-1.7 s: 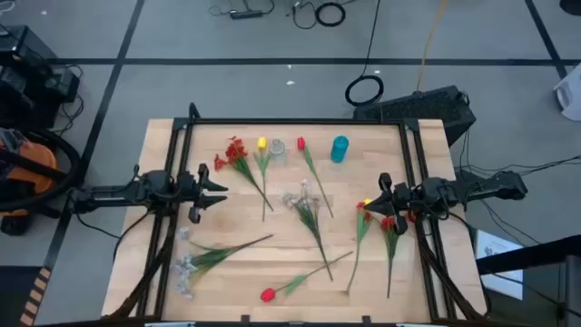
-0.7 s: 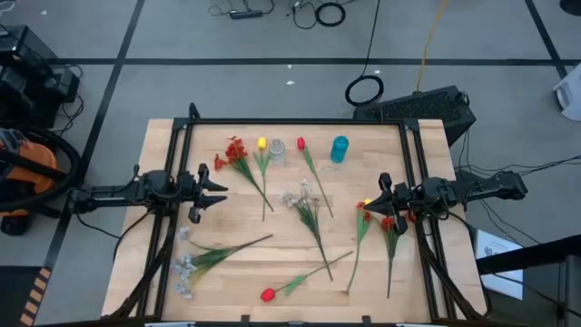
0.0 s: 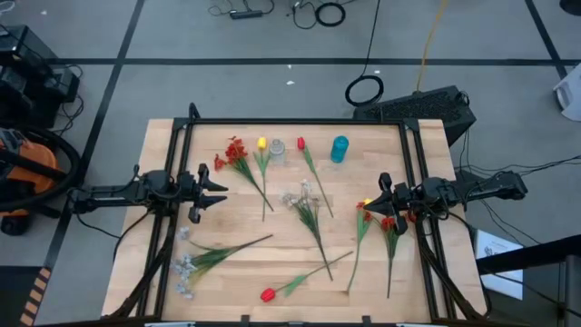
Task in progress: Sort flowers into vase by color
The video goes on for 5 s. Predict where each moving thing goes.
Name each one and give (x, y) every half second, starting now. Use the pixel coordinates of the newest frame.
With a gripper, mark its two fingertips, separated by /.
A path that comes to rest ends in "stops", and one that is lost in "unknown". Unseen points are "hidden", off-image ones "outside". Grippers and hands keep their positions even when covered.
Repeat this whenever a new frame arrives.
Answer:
robot's left gripper: (228, 191)/(227, 199) (228, 191)/(227, 199) (228, 191)/(227, 199) (225, 183)/(224, 191) (224, 160)/(225, 165) (247, 154)/(250, 156) (239, 155)/(243, 156) (238, 165)/(247, 168) (235, 170)/(247, 170) (237, 169)/(249, 168) (238, 176)/(245, 176)
robot's right gripper: (364, 208)/(364, 208) (364, 181)/(364, 181) stops

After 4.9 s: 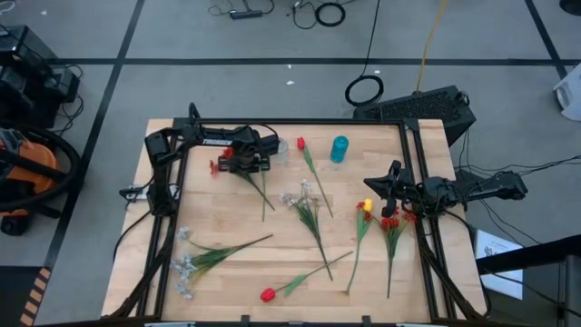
red flower bunch: (240, 171) (235, 160) (231, 150) (247, 123) (273, 101) (275, 96) (271, 94) (271, 97) (271, 105) (274, 114) (276, 116)
robot's left gripper: (237, 175)/(247, 175) (234, 183)/(235, 183) (231, 159)/(232, 159) (268, 106)/(268, 107) (279, 110)/(279, 111) (267, 98)/(267, 99) (272, 105)/(272, 105) (277, 108)/(277, 110) (278, 113)/(278, 116) (277, 119)/(278, 126) (266, 122)/(268, 134)

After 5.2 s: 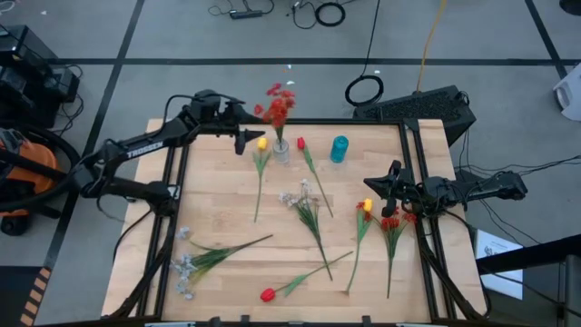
yellow tulip: (360, 236) (360, 236) (360, 236) (360, 236) (360, 236) (360, 236) (360, 236) (361, 237) (353, 229) (343, 197) (347, 153)
red flower bunch: (390, 239) (390, 239) (390, 239) (390, 239) (390, 239) (390, 239) (390, 239) (390, 239) (380, 231) (356, 211) (340, 196)
robot's left gripper: (262, 121)/(264, 133) (252, 126)/(257, 134) (239, 156)/(248, 160) (229, 175)/(239, 180) (223, 176)/(231, 184) (222, 168)/(229, 178) (222, 166)/(228, 176) (222, 166)/(228, 176) (223, 165)/(230, 175) stops
robot's right gripper: (364, 181)/(364, 181) (364, 181)/(364, 181) (364, 181)/(364, 181) (365, 179)/(365, 179) (359, 167)/(359, 167) (364, 208)/(364, 208) (361, 233)/(365, 233) (357, 232)/(365, 232) (357, 230)/(358, 230) (339, 191)/(339, 191) (348, 148)/(348, 148)

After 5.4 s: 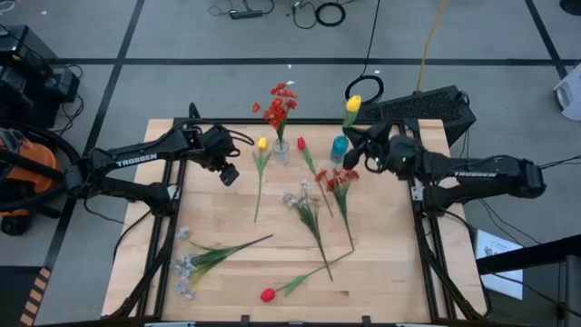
yellow tulip: (348, 126) (355, 100) (350, 103) (349, 114) (350, 124) (344, 119) (340, 116) stops
robot's left gripper: (228, 164)/(235, 173) (229, 164)/(237, 172) (228, 164)/(237, 171) (228, 164)/(237, 171) (228, 164)/(237, 171) (227, 164)/(237, 170) (227, 164)/(237, 169) (231, 177)/(242, 182) (250, 179)/(262, 182) (254, 180)/(266, 182) (259, 185)/(260, 185)
robot's right gripper: (344, 125)/(344, 125) (351, 102)/(351, 102) (345, 106)/(345, 106) (345, 119)/(345, 119) (342, 132)/(346, 128) (355, 140)/(363, 132) (379, 159)/(387, 158) (385, 168)/(388, 168) (386, 166)/(389, 165) stops

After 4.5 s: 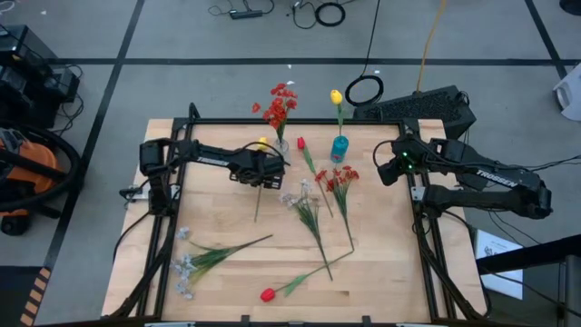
yellow tulip: (261, 170) (253, 176) (245, 181) (270, 161) (293, 144) (302, 144) (306, 149) (308, 153) (309, 154) (311, 160) (312, 162)
robot's left gripper: (254, 180)/(266, 182) (259, 185)/(260, 185) (239, 193)/(239, 193) (267, 174)/(267, 174) (291, 157)/(292, 157) (296, 162)/(297, 162) (300, 171)/(300, 171) (301, 172)/(301, 172) (302, 172)/(303, 172) stops
robot's right gripper: (387, 165)/(389, 164) (385, 164)/(387, 162) (385, 164)/(387, 163) (370, 163)/(371, 162) (335, 157)/(336, 155) (312, 163)/(312, 160) (303, 170)/(303, 164) (302, 169)/(302, 165) stops

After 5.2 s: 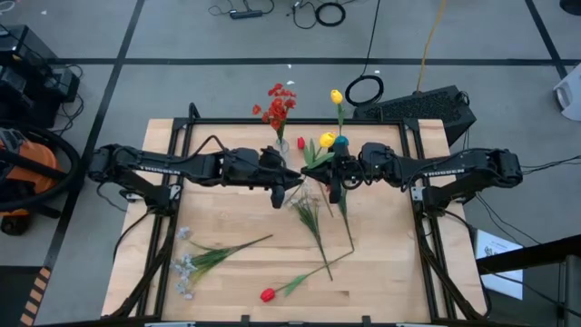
yellow tulip: (312, 163) (335, 142) (358, 120) (369, 109) (372, 106) (367, 107) (359, 111) (351, 115) (347, 116) stops
robot's left gripper: (300, 175)/(302, 180) (279, 179)/(282, 184) (271, 179)/(274, 184) (268, 178)/(271, 184) (268, 178)/(271, 184) (268, 178)/(271, 184) (268, 179)/(271, 184) (268, 178)/(271, 183) (268, 179)/(271, 184) (267, 179)/(272, 182) (266, 185)/(271, 189)
robot's right gripper: (302, 168)/(302, 168) (334, 138)/(334, 138) (357, 116)/(357, 116) (362, 108)/(362, 108) (361, 105)/(361, 105) (361, 105)/(361, 105) (349, 113)/(350, 113) (342, 121)/(345, 119) (362, 132)/(371, 128) (372, 137)/(379, 134) (360, 160)/(366, 156)

